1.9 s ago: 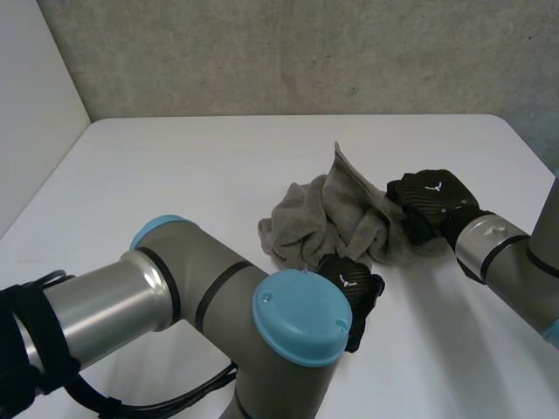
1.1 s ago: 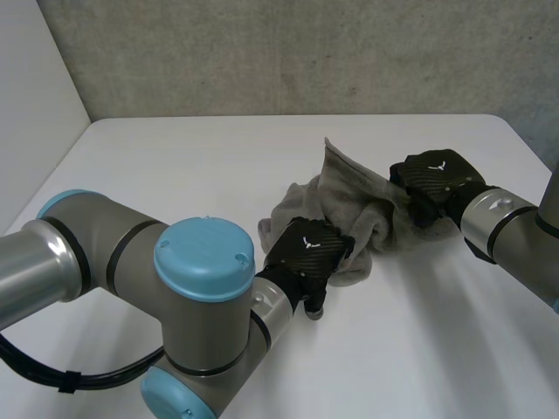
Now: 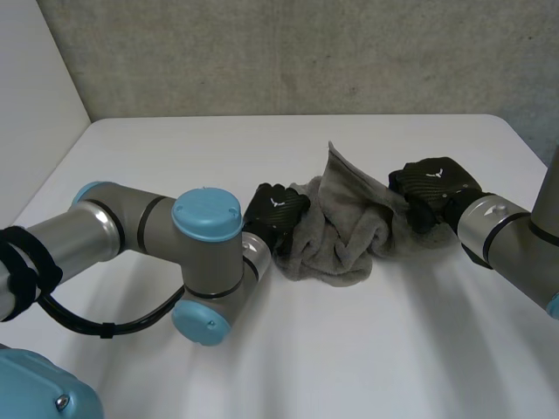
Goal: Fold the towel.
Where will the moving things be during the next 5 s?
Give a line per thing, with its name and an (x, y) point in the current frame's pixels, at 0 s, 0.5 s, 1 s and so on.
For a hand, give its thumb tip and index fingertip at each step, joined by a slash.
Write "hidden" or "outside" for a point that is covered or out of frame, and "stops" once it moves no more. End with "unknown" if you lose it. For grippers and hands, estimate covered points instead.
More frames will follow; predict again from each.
gray towel: (347, 220) (314, 185) (319, 329) (313, 334) (314, 334) (297, 165) (289, 237) (288, 265) (286, 271) (284, 251) (281, 259)
left black robot hand: (283, 251)/(307, 207) (242, 157)/(260, 105) (281, 330)/(327, 255) (213, 281)/(242, 202) (236, 344)/(262, 296) (184, 148)/(201, 103) (182, 285)/(216, 219) (173, 307)/(202, 238) (190, 351)/(214, 297) (177, 190)/(191, 161) (179, 326)/(203, 253)
right black robot hand: (418, 229)/(393, 188) (428, 182)/(402, 135) (459, 288)/(404, 217) (402, 262)/(346, 197) (387, 273)/(348, 240) (395, 145)/(369, 99) (431, 252)/(380, 187) (412, 292)/(348, 232) (408, 283)/(371, 253) (409, 128)/(383, 85) (416, 180)/(390, 137)

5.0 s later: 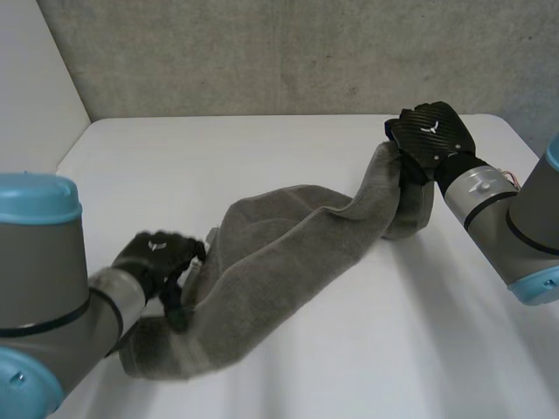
gray towel: (281, 259) (281, 261) (291, 218) (301, 111) (289, 207) (291, 211) stops
left black robot hand: (179, 326)/(203, 253) (133, 369)/(158, 310) (143, 256)/(156, 224) (119, 68)/(128, 46) (122, 254)/(136, 215) (133, 267)/(155, 222) (131, 277)/(155, 233) (131, 277)/(155, 234) (129, 272)/(151, 230) stops
right black robot hand: (416, 180)/(390, 137) (416, 200)/(388, 156) (426, 152)/(400, 114) (461, 71)/(442, 43) (460, 249)/(429, 209) (450, 291)/(412, 235) (453, 288)/(419, 239) (458, 277)/(428, 239) (467, 268)/(437, 229) (444, 288)/(412, 240) (444, 288)/(417, 244)

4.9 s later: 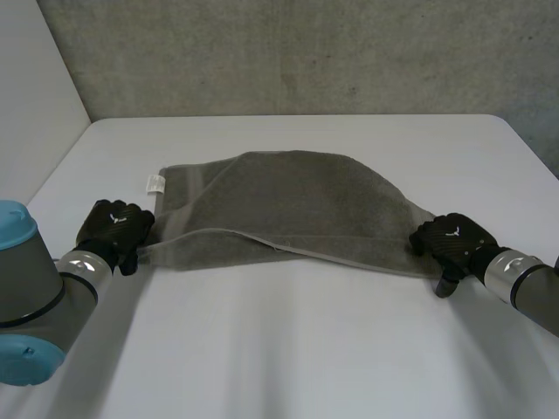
gray towel: (293, 211) (293, 211) (293, 211) (292, 211) (293, 211) (286, 157) (285, 108) (287, 85) (294, 149) (301, 214) (306, 249)
left black robot hand: (128, 271)/(150, 227) (128, 271)/(150, 227) (129, 271)/(152, 227) (133, 272)/(156, 229) (143, 274)/(167, 233) (71, 142)/(88, 95) (75, 61)/(87, 31) (101, 29)/(111, 14) (117, 106)/(131, 83) (133, 183)/(151, 152) (151, 230)/(172, 184)
right black robot hand: (443, 292)/(416, 247) (448, 270)/(420, 234) (455, 261)/(429, 228) (460, 256)/(435, 223) (466, 244)/(441, 211) (535, 119)/(518, 90) (523, 58)/(509, 31) (492, 43)/(479, 15) (483, 117)/(464, 90) (474, 191)/(449, 165) (462, 231)/(433, 193)

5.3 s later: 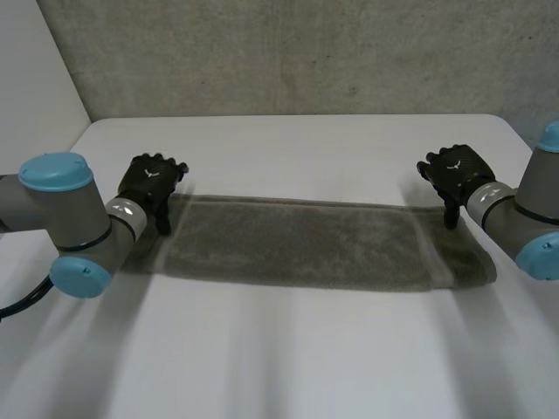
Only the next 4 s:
gray towel: (306, 244) (306, 244) (313, 246) (319, 249) (323, 253) (312, 258) (317, 261) (296, 269) (293, 270)
left black robot hand: (164, 231)/(185, 169) (159, 243)/(181, 165) (165, 236)/(185, 154) (170, 230)/(189, 144) (187, 232)/(207, 144) (251, 269)/(280, 185) (247, 289)/(274, 205) (200, 238)/(208, 149) (231, 256)/(239, 170)
right black robot hand: (451, 225)/(421, 168) (461, 257)/(426, 186) (394, 260)/(361, 200) (326, 263)/(296, 214) (292, 274)/(262, 228) (388, 312)/(351, 243) (406, 269)/(380, 222) (309, 286)/(267, 235) (319, 298)/(276, 235)

